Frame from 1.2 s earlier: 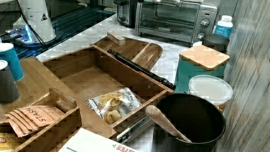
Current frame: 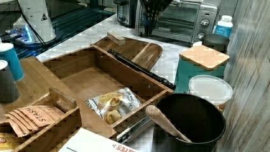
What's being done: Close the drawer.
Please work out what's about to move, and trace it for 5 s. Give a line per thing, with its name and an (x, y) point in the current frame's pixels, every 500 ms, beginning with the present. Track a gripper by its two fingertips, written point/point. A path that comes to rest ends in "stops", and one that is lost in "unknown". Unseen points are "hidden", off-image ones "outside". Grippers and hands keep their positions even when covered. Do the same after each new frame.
wooden drawer with black handle: (105, 87) (105, 87) (105, 87) (105, 87) (105, 87) (91, 94) (78, 102) (64, 109) (49, 117) stops
black robot gripper: (146, 35)/(150, 36) (150, 47)/(153, 48) (156, 57)/(159, 58) (161, 63)/(165, 64) (155, 68)/(159, 70) (139, 76)/(143, 78) (123, 84)/(127, 85) (107, 92)/(111, 93) (93, 100)/(97, 101) stops

